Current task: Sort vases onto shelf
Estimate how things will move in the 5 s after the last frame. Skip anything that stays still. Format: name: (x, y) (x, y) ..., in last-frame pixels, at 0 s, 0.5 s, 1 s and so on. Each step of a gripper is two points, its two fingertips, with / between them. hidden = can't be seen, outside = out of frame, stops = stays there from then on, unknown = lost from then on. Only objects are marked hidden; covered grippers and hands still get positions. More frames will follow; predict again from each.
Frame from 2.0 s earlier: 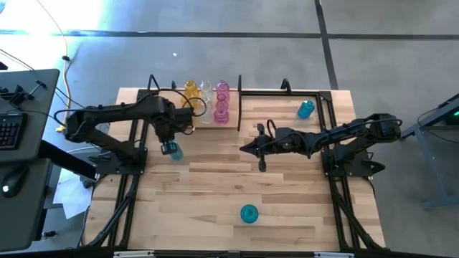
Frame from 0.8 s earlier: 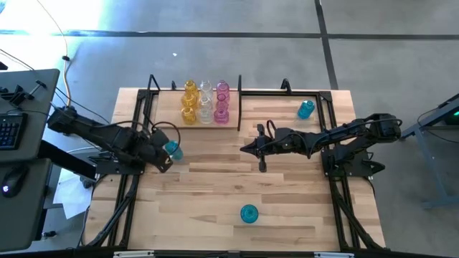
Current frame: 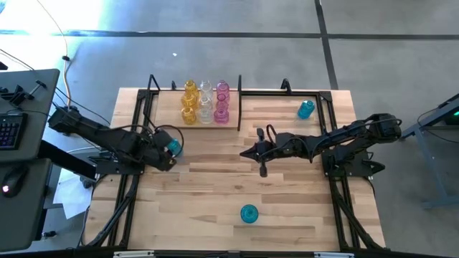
teal glass vase: (174, 149) (174, 148) (174, 148) (173, 147) (172, 140) (171, 112) (172, 91) stops
robot's left gripper: (167, 142)/(173, 150) (166, 137)/(173, 145) (168, 136)/(174, 144) (168, 138)/(173, 145) (169, 137)/(173, 142) (163, 105)/(168, 110) (167, 88)/(173, 91) (166, 82)/(172, 85) stops

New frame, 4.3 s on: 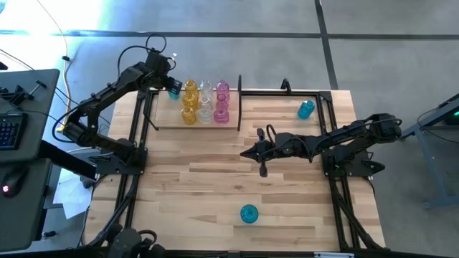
robot's left gripper: (166, 80)/(172, 83) (168, 79)/(174, 81) (167, 81)/(172, 83) (167, 81)/(174, 84) (165, 79)/(172, 82) (158, 78)/(162, 80) (173, 95)/(173, 96) (187, 121)/(187, 122) (190, 131)/(190, 131) stops
robot's right gripper: (240, 155)/(240, 155) (240, 155)/(240, 155) (240, 155)/(240, 155) (240, 155)/(240, 155) (240, 155)/(240, 155) (240, 155)/(240, 155) (240, 150)/(240, 150) (256, 137)/(258, 133) (288, 123)/(296, 119) (304, 108)/(317, 107) (304, 106)/(316, 106)

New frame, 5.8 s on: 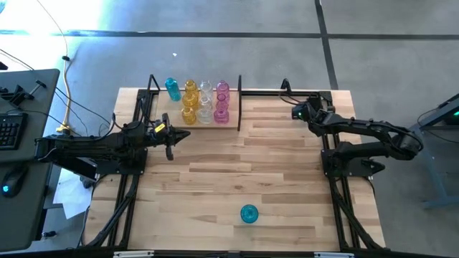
teal glass vase: (306, 110) (306, 110) (307, 109) (308, 107) (306, 108) (293, 119) (281, 129) (261, 142) (228, 158) (204, 162) (202, 149)
robot's right gripper: (309, 105)/(313, 105) (307, 106)/(307, 106) (307, 103)/(315, 103) (309, 98)/(320, 100) (308, 99)/(317, 100) (309, 100)/(313, 100) (291, 109)/(295, 108) (262, 142)/(264, 138) (219, 172)/(220, 167) (201, 162)/(202, 158) (199, 148)/(200, 144)

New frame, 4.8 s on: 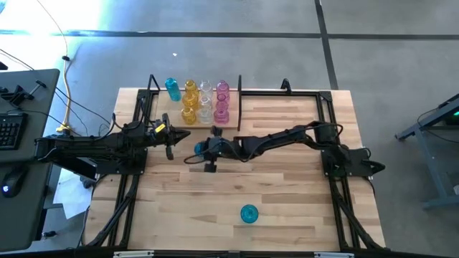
robot's left gripper: (190, 133)/(190, 133) (191, 136)/(191, 136) (191, 137)/(191, 138) (192, 144)/(192, 144) (196, 146)/(197, 147) (200, 143)/(203, 152) (203, 140)/(206, 150) (201, 135)/(205, 144) (201, 135)/(205, 144) (201, 141)/(202, 144) (198, 138)/(199, 138)
robot's right gripper: (199, 150)/(199, 145) (199, 149)/(200, 143) (196, 154)/(197, 143) (210, 150)/(210, 149) (235, 151)/(235, 151) (240, 154)/(240, 154) stops

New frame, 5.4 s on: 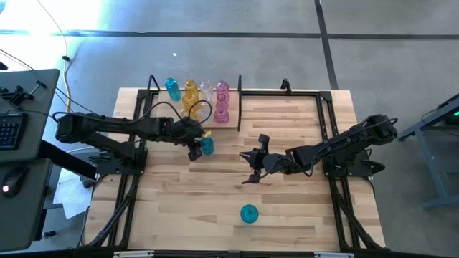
teal glass vase: (207, 145) (207, 145) (207, 145) (194, 133) (182, 121) (170, 110) (171, 96) (171, 97) (172, 99) stops
robot's left gripper: (201, 137)/(204, 144) (205, 134)/(208, 143) (206, 136)/(209, 144) (206, 136)/(208, 141) (186, 123)/(189, 127) (167, 106)/(171, 110) (165, 98)/(170, 101) (166, 97)/(171, 100) stops

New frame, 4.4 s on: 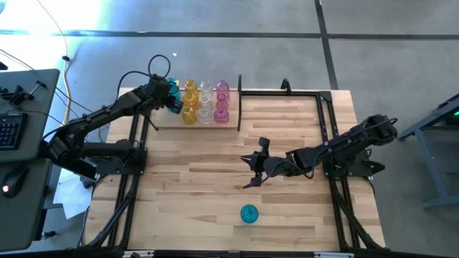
robot's left gripper: (169, 95)/(173, 97) (169, 95)/(173, 97) (169, 95)/(174, 97) (168, 94)/(175, 98) (166, 90)/(172, 93) (170, 109)/(172, 110) (171, 106)/(171, 106) (171, 103)/(171, 103) (169, 101)/(169, 101) (184, 119)/(184, 119) (198, 149)/(198, 149)
robot's right gripper: (241, 158)/(241, 158) (241, 158)/(241, 158) (241, 158)/(241, 158) (241, 158)/(241, 158) (241, 158)/(241, 158) (241, 158)/(241, 158) (241, 158)/(241, 158) (241, 158)/(241, 158) (241, 159)/(241, 159) (246, 186)/(246, 186) (256, 213)/(255, 210)

